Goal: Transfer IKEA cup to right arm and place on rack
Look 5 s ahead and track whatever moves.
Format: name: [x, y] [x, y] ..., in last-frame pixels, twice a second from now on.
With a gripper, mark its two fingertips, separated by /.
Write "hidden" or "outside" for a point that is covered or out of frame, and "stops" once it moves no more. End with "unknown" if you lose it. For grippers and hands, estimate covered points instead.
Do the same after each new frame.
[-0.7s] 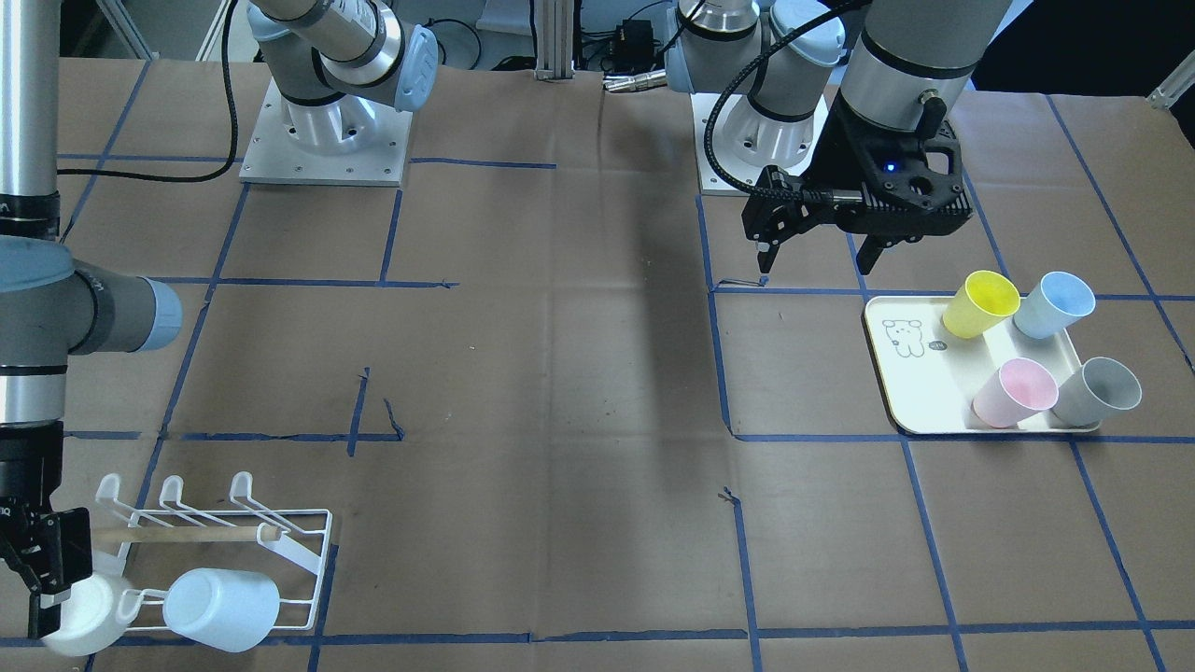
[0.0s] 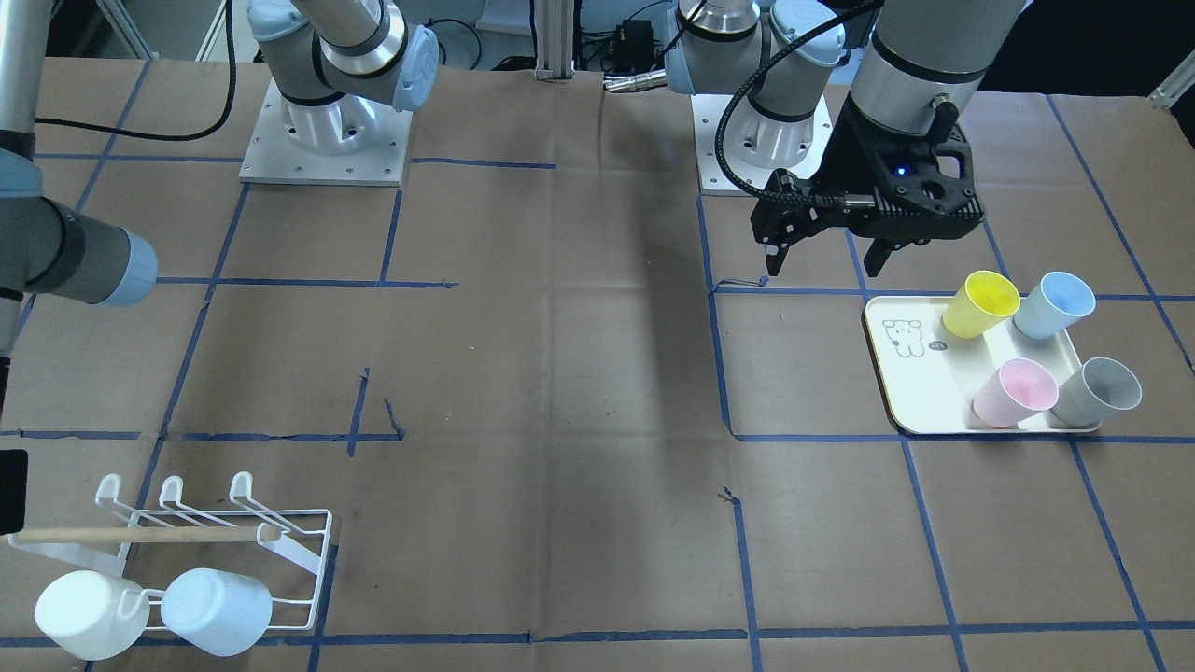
robot's right gripper: outside [28, 549]/outside [187, 478]/[92, 473] [298, 384]/[213, 380] [342, 294]/[258, 291] [329, 226]/[242, 219] [331, 217]/[244, 210] [335, 216]/[248, 210] [350, 215]/[263, 211] stops

